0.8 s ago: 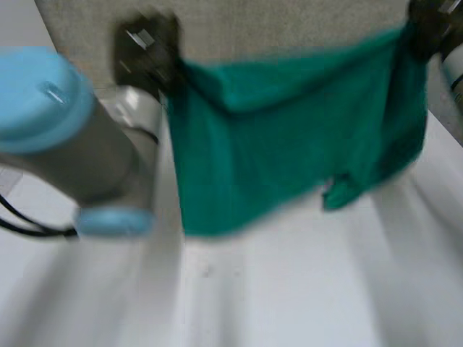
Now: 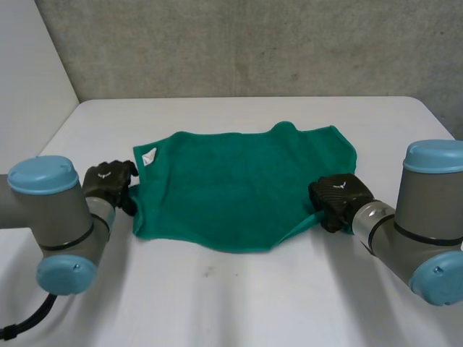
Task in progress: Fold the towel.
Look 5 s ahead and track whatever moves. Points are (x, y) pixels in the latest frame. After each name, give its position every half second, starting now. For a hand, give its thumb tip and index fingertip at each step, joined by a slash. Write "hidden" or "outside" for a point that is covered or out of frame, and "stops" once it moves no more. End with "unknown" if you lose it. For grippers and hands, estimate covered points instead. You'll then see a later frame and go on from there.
green towel: (242, 187) (242, 184) (242, 181) (242, 182) (242, 184) (236, 199) (236, 205) (237, 207) (237, 206) (237, 205) (241, 205)
left robot hand: (134, 213)/(136, 178) (135, 214)/(139, 183) (137, 215)/(143, 188) (133, 213)/(138, 190) (127, 210)/(131, 191) (104, 244)/(112, 223) (115, 223)/(121, 205) (129, 192)/(132, 175) (125, 185)/(128, 152) (120, 179)/(124, 130) (110, 200)/(115, 145)
right robot hand: (326, 225)/(315, 205) (328, 234)/(314, 198) (329, 244)/(313, 192) (338, 233)/(324, 196) (349, 216)/(339, 201) (399, 216)/(374, 190) (383, 199)/(363, 176) (358, 185)/(344, 165) (362, 201)/(345, 166) (365, 216)/(345, 166) (402, 226)/(387, 195)

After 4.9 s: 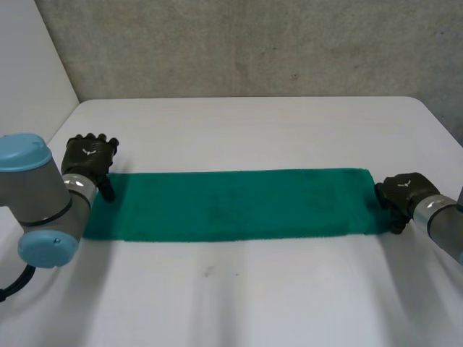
green towel: (237, 205) (269, 208) (255, 211) (252, 212) (248, 209) (232, 210) (218, 213) (218, 213) (218, 213) (274, 220) (261, 223)
left robot hand: (111, 200)/(116, 145) (104, 207)/(111, 148) (108, 211)/(114, 148) (120, 225)/(127, 161) (125, 230)/(134, 165) (125, 227)/(133, 161) (147, 232)/(154, 169) (171, 242)/(176, 184) (154, 249)/(159, 188) (150, 246)/(163, 180) (183, 212)/(196, 141)
right robot hand: (395, 231)/(380, 199) (451, 185)/(439, 163) (217, 223)/(184, 196) (265, 215)/(248, 186) (302, 183)/(295, 158) (240, 191)/(222, 153) (232, 236)/(208, 183) (298, 246)/(282, 202) (289, 241)/(276, 204) (350, 229)/(342, 202) (254, 253)/(224, 207)

